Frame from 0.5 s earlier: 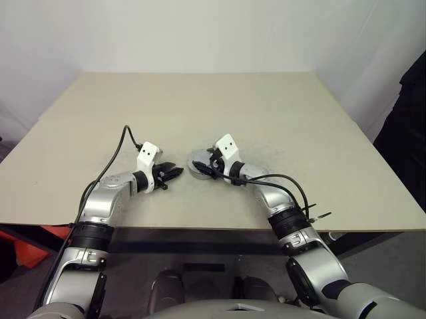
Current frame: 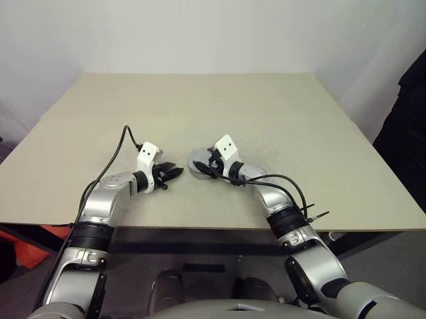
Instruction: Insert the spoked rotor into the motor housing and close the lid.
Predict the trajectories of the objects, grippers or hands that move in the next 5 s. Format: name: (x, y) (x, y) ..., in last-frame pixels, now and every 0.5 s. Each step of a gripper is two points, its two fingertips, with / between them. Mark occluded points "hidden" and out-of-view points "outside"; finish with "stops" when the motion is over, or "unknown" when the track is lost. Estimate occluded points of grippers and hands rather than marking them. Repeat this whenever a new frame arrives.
gray round motor housing with lid: (202, 164) (203, 165) (204, 165) (203, 165) (207, 167) (207, 167) (205, 167) (202, 167) (203, 163) (205, 152) (206, 140)
left gripper: (184, 169)/(176, 164) (186, 168)/(178, 164) (189, 167)/(181, 163) (199, 156)/(194, 165) (200, 161)/(195, 167) (200, 161)/(195, 167) (196, 159)/(192, 167) (192, 159)/(189, 167) (188, 155)/(185, 163) (179, 147)/(176, 154) (171, 138)/(167, 144)
right gripper: (193, 161)/(207, 149) (193, 162)/(207, 150) (194, 163)/(208, 150) (192, 165)/(206, 151) (196, 168)/(210, 153) (215, 149)/(234, 140) (224, 159)/(229, 163) (210, 160)/(216, 167) (200, 154)/(208, 165) (206, 143)/(210, 154) (211, 132)/(212, 144)

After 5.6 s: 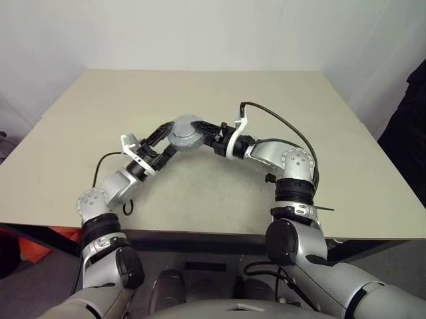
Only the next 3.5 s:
gray round motor housing with lid: (186, 133) (184, 136) (181, 141) (120, 149) (111, 155) (120, 151) (114, 154) (114, 154)
left gripper: (174, 122)/(182, 142) (182, 125)/(182, 139) (182, 130)/(179, 144) (118, 138)/(122, 149) (91, 134)/(95, 148) (157, 125)/(139, 126) (216, 162)/(200, 146) (216, 159)/(200, 143)
right gripper: (190, 124)/(194, 136) (186, 128)/(191, 140) (185, 125)/(193, 139) (204, 121)/(207, 127) (201, 124)/(204, 129) (218, 135)/(236, 127) (249, 157)/(268, 143) (245, 158)/(263, 142)

